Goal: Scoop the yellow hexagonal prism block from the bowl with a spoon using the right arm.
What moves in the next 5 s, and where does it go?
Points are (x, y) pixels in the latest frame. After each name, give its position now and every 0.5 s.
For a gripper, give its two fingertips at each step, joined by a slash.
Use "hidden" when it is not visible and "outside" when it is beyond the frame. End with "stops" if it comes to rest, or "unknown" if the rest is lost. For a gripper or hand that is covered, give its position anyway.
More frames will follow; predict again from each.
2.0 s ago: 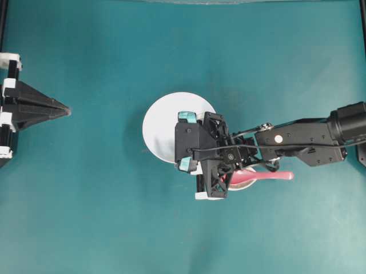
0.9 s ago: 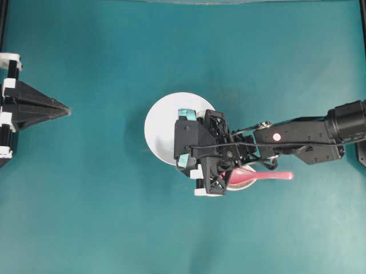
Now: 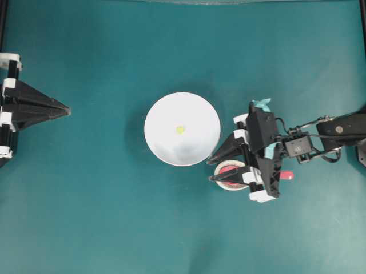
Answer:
red spoon: (253, 175) (253, 175) (253, 175) (253, 175) (253, 175) (253, 175) (253, 175) (252, 173) (244, 165) (229, 156) (220, 148)
robot's right gripper: (216, 186)/(210, 155) (235, 177)/(230, 148) (256, 174)/(253, 145) (267, 185)/(264, 156) (269, 187)/(266, 159) (269, 188)/(266, 160) (268, 188)/(266, 161) (267, 181)/(266, 161) (264, 175)/(263, 154) (246, 165)/(246, 144) (228, 147)/(230, 127)

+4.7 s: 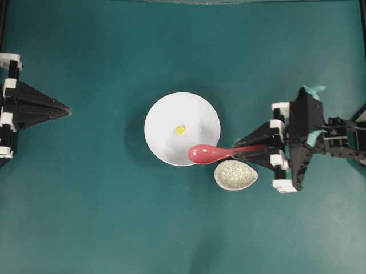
red spoon: (224, 152) (218, 146) (213, 140) (210, 134) (210, 130) (199, 129) (187, 128) (182, 122) (183, 118) (189, 115) (194, 112)
yellow hexagonal block: (180, 130) (180, 130) (180, 130) (180, 130) (179, 130) (172, 127) (162, 122) (157, 117) (159, 114) (170, 114) (172, 111)
robot's right gripper: (239, 160)/(239, 139) (225, 141)/(228, 122) (217, 142)/(219, 123) (215, 139)/(218, 121) (217, 136)/(221, 118) (206, 136)/(211, 119) (195, 131)/(199, 113) (190, 125)/(194, 107) (192, 123)/(196, 105) (199, 119)/(204, 101) (204, 119)/(209, 100)

